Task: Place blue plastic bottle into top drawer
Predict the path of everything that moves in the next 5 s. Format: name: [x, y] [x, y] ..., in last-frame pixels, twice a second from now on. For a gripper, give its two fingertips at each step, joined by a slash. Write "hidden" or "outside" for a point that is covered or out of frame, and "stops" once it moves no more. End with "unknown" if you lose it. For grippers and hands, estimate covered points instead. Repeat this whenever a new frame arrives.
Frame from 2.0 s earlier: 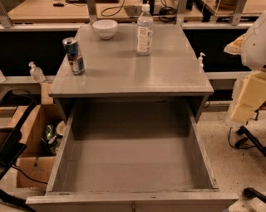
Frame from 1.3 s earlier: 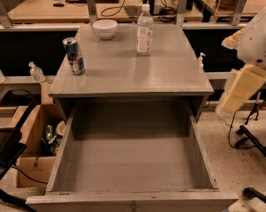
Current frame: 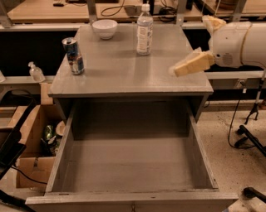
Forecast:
clear plastic water bottle: [145, 31] [145, 31] [145, 31] [145, 31] [145, 31] [145, 31] [145, 31] [145, 31] [145, 31] [144, 28] [144, 17]
robot gripper with yellow fingers: [172, 72]/[204, 19] [171, 66]/[207, 13] [166, 58]/[205, 10] [152, 42]/[193, 10] [142, 35]/[183, 11] [136, 32]/[175, 13] [130, 29]/[167, 15] [132, 26]/[152, 17] [135, 26]/[144, 20] [135, 22]/[144, 16] [134, 10]/[144, 3]

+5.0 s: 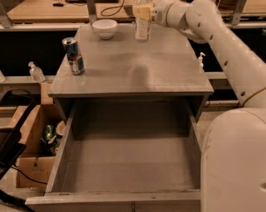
clear plastic water bottle: [144, 17] [153, 7] [170, 14] [201, 54] [211, 80] [208, 95] [191, 106] [170, 119] [148, 133] [137, 135] [132, 135]
robot gripper with yellow fingers: [134, 10]/[144, 3] [144, 3]/[154, 1] [157, 7]/[170, 0] [188, 54]/[200, 36] [200, 79]/[211, 63] [198, 94]/[208, 79] [181, 104]/[190, 90] [160, 120]/[168, 105] [138, 136]/[146, 119] [127, 139]/[134, 122] [122, 137]/[130, 121]

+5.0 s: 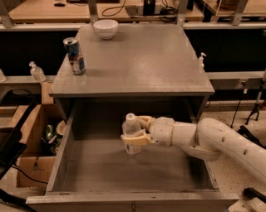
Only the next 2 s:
clear plastic water bottle: [132, 135] [123, 133] [118, 135] stops
robot gripper with yellow fingers: [122, 137]/[130, 121] [113, 136]/[120, 119] [108, 138]/[116, 121] stops

